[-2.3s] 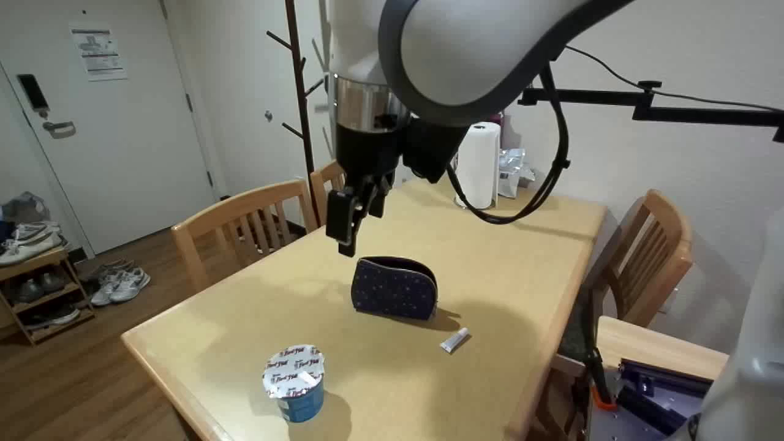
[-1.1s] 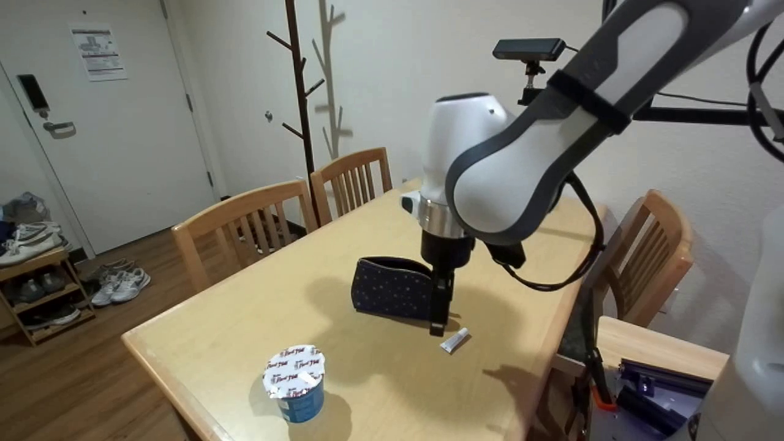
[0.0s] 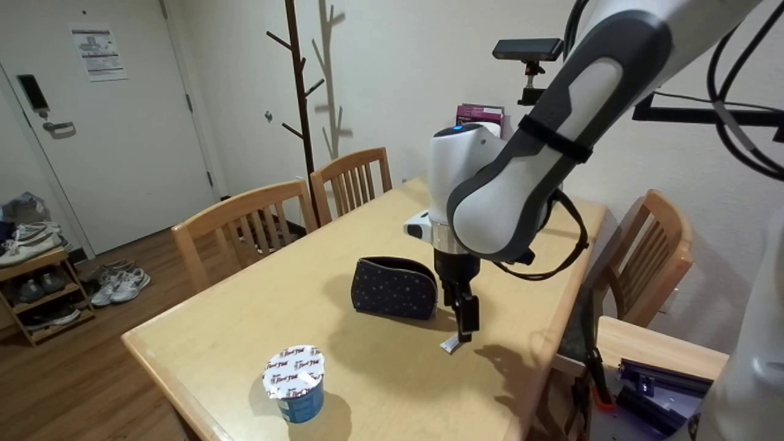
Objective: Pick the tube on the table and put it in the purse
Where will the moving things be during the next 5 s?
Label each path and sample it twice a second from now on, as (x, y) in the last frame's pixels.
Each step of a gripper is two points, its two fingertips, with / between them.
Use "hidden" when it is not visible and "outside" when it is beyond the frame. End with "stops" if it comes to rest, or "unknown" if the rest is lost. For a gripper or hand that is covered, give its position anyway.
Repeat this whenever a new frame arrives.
gripper: (451, 305)/(464, 338) (448, 314)/(462, 347) (454, 321)/(477, 353) (444, 327)/(471, 358) (443, 342)/(462, 360) (446, 344)/(455, 352) (450, 340)/(457, 346) (448, 311)/(448, 311) (453, 292)/(462, 306) (459, 285)/(467, 316) (458, 305)/(462, 339)

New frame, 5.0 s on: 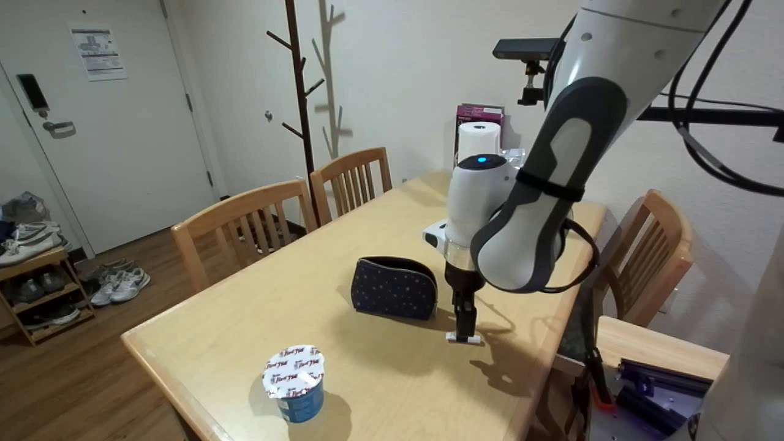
small white tube: (463, 339) (463, 339) (463, 339) (463, 337) (461, 330) (447, 302) (432, 276) (426, 272) (419, 267) (416, 268) hidden
gripper: (458, 305)/(462, 339) (473, 316)/(475, 349) (466, 325)/(471, 356) (464, 329)/(466, 345) (463, 335)/(464, 341) (451, 304)/(452, 310) (439, 280)/(441, 286) (429, 261)/(430, 266) (422, 264)/(422, 270) (417, 270)/(417, 275) (418, 272)/(419, 279)

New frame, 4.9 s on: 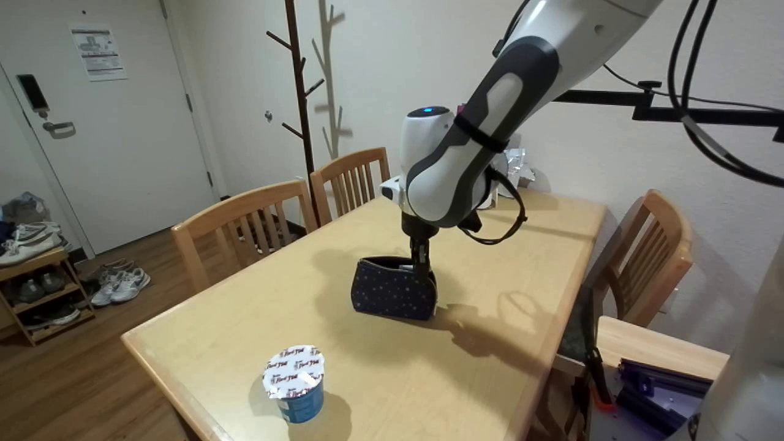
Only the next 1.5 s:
gripper: (418, 273)/(418, 278) (417, 267)/(420, 286) (408, 258)/(419, 286) (411, 257)/(428, 284)

